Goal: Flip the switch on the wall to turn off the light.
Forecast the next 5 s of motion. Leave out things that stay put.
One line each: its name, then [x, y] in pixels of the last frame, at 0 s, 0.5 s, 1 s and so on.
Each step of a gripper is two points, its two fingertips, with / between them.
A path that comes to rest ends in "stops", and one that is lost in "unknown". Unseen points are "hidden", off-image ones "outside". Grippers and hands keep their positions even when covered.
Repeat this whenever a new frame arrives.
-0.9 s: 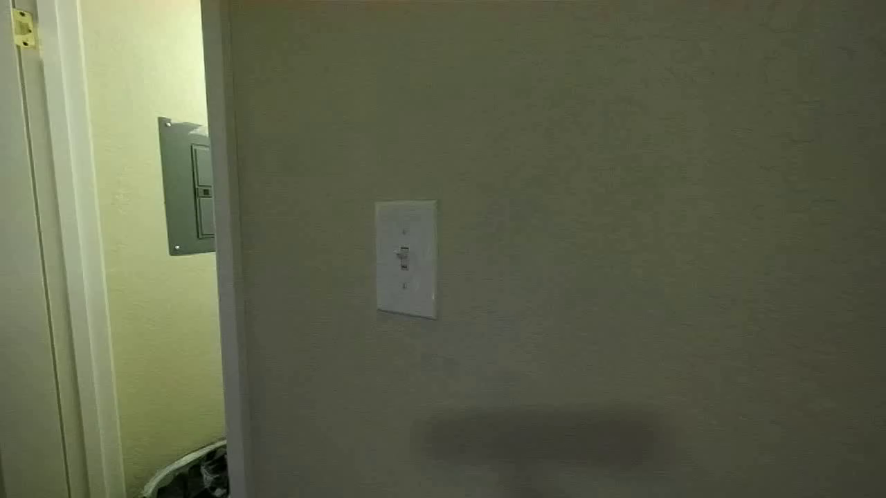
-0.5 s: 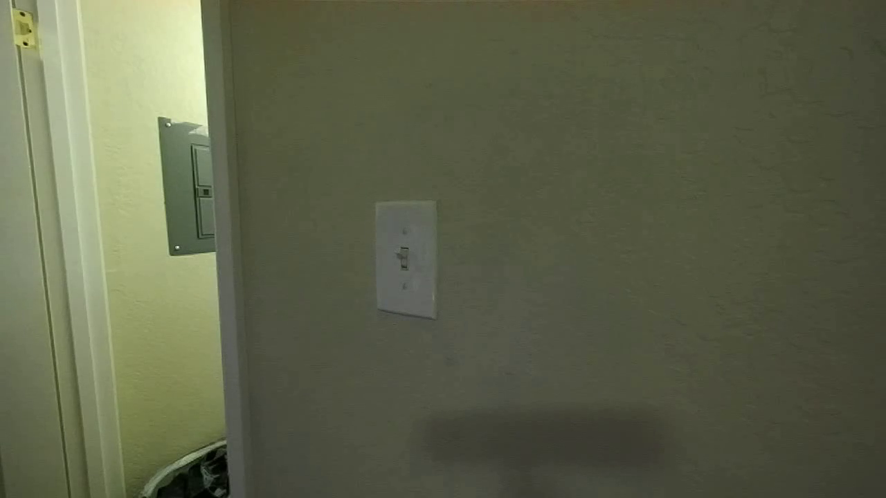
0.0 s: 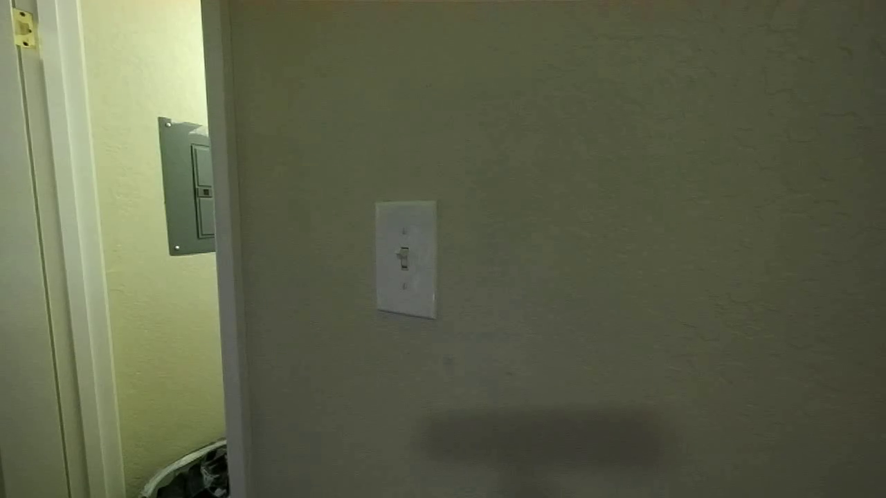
gripper: outside outside [29, 457]/[3, 415] [33, 455]/[7, 413] [150, 407]/[109, 382] [293, 346]/[238, 336] [381, 293]/[327, 296] [401, 247]/[376, 252] [394, 252]/[394, 252] [401, 257]/[398, 257] [407, 241]/[403, 242]

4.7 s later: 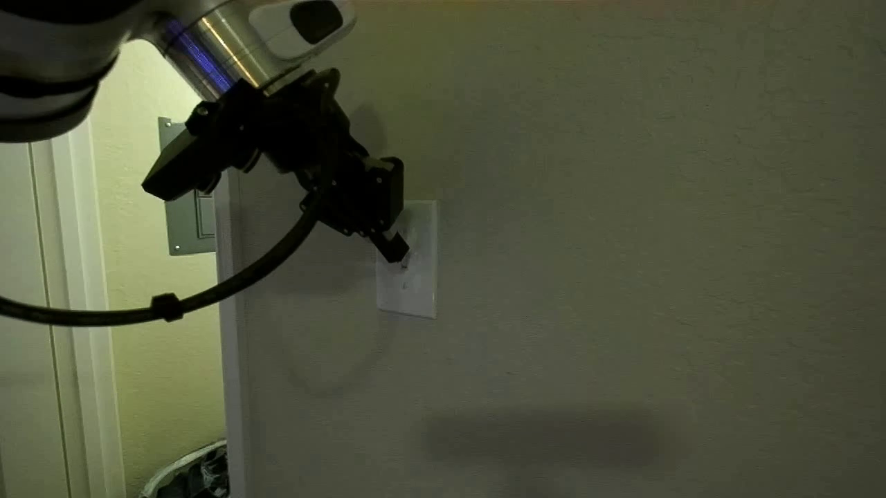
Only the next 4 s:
gripper: [401, 256]/[398, 257] [410, 232]/[407, 233] [410, 232]/[407, 233] [409, 239]/[406, 240] [411, 280]/[408, 280] [413, 294]/[410, 294] [358, 386]/[355, 385] [236, 459]/[231, 456] [197, 477]/[175, 460]

